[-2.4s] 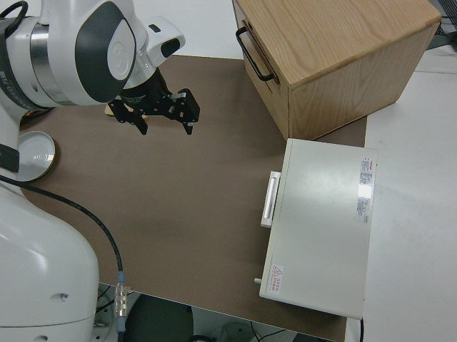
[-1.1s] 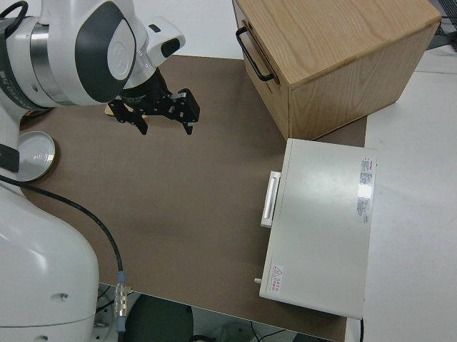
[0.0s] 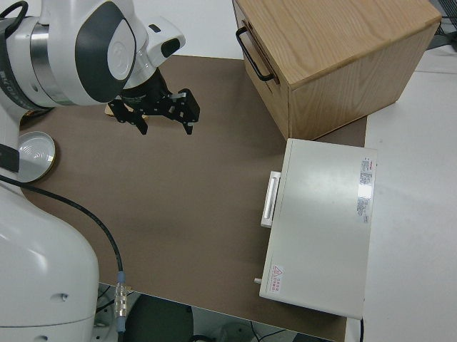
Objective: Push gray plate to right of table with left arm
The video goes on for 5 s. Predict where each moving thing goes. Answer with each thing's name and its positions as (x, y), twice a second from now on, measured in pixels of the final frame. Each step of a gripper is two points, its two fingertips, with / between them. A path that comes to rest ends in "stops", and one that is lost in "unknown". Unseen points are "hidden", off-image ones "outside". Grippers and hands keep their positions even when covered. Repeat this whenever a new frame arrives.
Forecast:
gray plate: (31, 157) (37, 159) (44, 160) (60, 164) (76, 168) (91, 172) (111, 175) (129, 178) (145, 182) (161, 185) (171, 187)
left gripper: (13, 157)/(11, 158) (19, 158)/(18, 159) (26, 159)/(24, 160) (42, 163)/(40, 165) (57, 168)/(55, 169) (71, 172)/(69, 174) (90, 176)/(88, 178) (107, 181)/(106, 182) (123, 185)/(122, 186) (138, 189)/(136, 190) (147, 191)/(146, 192)

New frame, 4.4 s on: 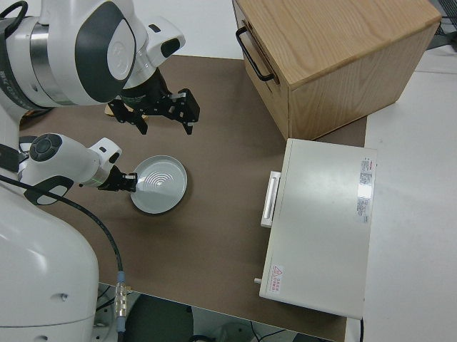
gray plate: (159, 185) (169, 186) (179, 188) stops
left gripper: (136, 188)/(134, 190) (145, 190)/(144, 192) (155, 192)/(154, 194) (159, 192)/(151, 196) (164, 192)/(149, 199) (146, 184)/(127, 189) (129, 176)/(104, 179) (111, 167)/(81, 169) (66, 154)/(37, 155) (43, 148)/(14, 148) outside

